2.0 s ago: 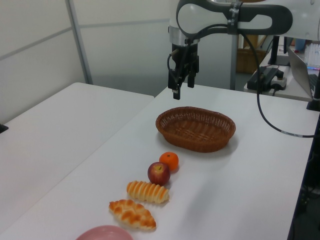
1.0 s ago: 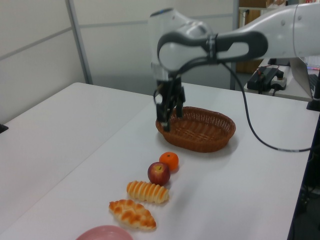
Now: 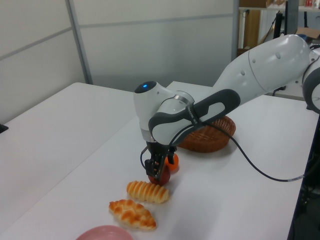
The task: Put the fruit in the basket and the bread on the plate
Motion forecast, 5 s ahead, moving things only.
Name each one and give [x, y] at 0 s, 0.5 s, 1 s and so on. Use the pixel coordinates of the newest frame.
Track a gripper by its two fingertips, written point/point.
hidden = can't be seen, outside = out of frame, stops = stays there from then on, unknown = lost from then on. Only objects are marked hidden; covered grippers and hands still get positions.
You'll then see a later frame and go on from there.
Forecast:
red apple: [159, 173] [158, 158] [165, 126] [179, 115] [188, 125] [195, 131] [203, 135] stops
striped bread roll: [148, 192] [148, 192] [148, 192] [148, 192] [148, 192] [148, 192] [148, 192] [148, 192] [151, 190] [142, 184] [123, 199]
gripper: [171, 164]/[158, 180] [169, 159]/[157, 171] [173, 117]/[158, 123] [193, 108]/[181, 116] [193, 117]/[182, 124] [174, 122]/[159, 131] [149, 157]/[133, 170] [152, 175]/[137, 191] [152, 183]/[143, 193] [140, 179]/[137, 182] [117, 192]/[114, 195]

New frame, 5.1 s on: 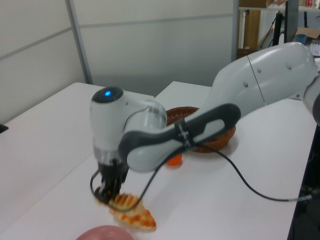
orange: [173, 157] [173, 157] [173, 157] [173, 157] [173, 157] [173, 155] [174, 153] [171, 151] [164, 137] [185, 112] [197, 122]
striped bread roll: [120, 202] [115, 236] [115, 239] stops
gripper: [114, 198]/[112, 201] [110, 232]/[108, 236] [111, 215]/[99, 233] [137, 171]/[120, 190] [166, 144]/[150, 160] [184, 144]/[168, 158] [187, 145]/[172, 158] [182, 149]/[170, 159] [167, 132]/[154, 142] [200, 109]/[188, 117] [203, 117]/[191, 127]

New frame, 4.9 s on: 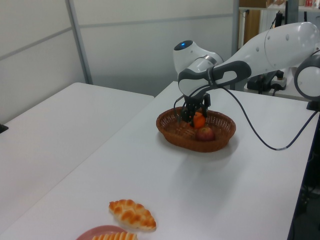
braided bread: [133, 215] [133, 215] [133, 215] [133, 215] [133, 215] [132, 214] [129, 210] [115, 203] [100, 232] hidden hidden
gripper: [205, 117]/[193, 126] [181, 114]/[166, 126] [154, 161]/[142, 180] [149, 189]/[137, 210] [145, 201]/[136, 220] [143, 212]/[140, 218] [139, 209]/[138, 210] [125, 196]/[124, 198] [112, 238]/outside outside [109, 215]/outside

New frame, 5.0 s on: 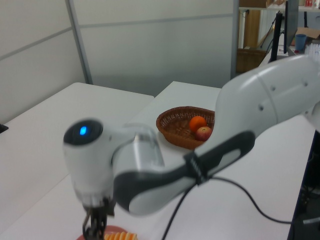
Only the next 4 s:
gripper: [109, 215]/outside [143, 141]/[126, 163] [186, 105]/[169, 117] [198, 100]/[181, 113] [214, 89]/[202, 104] [202, 86]/[188, 98] [196, 86]/[182, 97] stops

